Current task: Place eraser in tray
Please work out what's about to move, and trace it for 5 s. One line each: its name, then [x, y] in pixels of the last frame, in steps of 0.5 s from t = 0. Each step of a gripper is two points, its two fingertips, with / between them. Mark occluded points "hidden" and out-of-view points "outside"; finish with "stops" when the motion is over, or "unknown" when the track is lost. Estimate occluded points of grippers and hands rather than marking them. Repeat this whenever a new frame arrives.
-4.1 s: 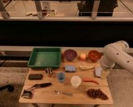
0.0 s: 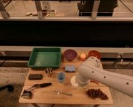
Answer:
robot's right gripper: [80, 91]/[76, 80] [74, 93]/[67, 77] [68, 91]/[60, 76] [63, 89]/[55, 75] [56, 89]/[48, 76] [54, 89]/[45, 76] [51, 88]/[43, 77] [48, 89]/[40, 77] [46, 86]/[40, 76] [44, 85]/[37, 75] [45, 85]/[36, 74]

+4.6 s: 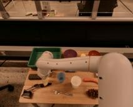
black rectangular eraser: [36, 77] [36, 77] [36, 77] [36, 77] [36, 77] [36, 77] [36, 77] [36, 77] [35, 77] [34, 76] [33, 74]
robot's right gripper: [45, 85]/[38, 75] [43, 85]/[34, 73] [39, 83]/[30, 73] [37, 83]/[30, 71] [36, 82]/[31, 71] [36, 82]/[31, 70] [37, 81]/[32, 70] [37, 82]/[32, 71] [38, 80]/[34, 73] [37, 78]/[35, 75] [35, 75]/[34, 72]

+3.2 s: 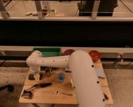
black rectangular eraser: [36, 77] [36, 77] [35, 77] [34, 75] [33, 72] [33, 66] [37, 59] [41, 54] [45, 53] [45, 55] [45, 56]
robot's right gripper: [37, 81]/[32, 70] [38, 82]/[33, 71] [37, 79]/[35, 74] [36, 77]/[35, 74] [35, 74]/[34, 71] [36, 68]/[35, 64] [39, 60]/[37, 57] [45, 54]/[44, 51] [47, 54]/[45, 52] [47, 59]/[44, 50] [48, 60]/[44, 49]

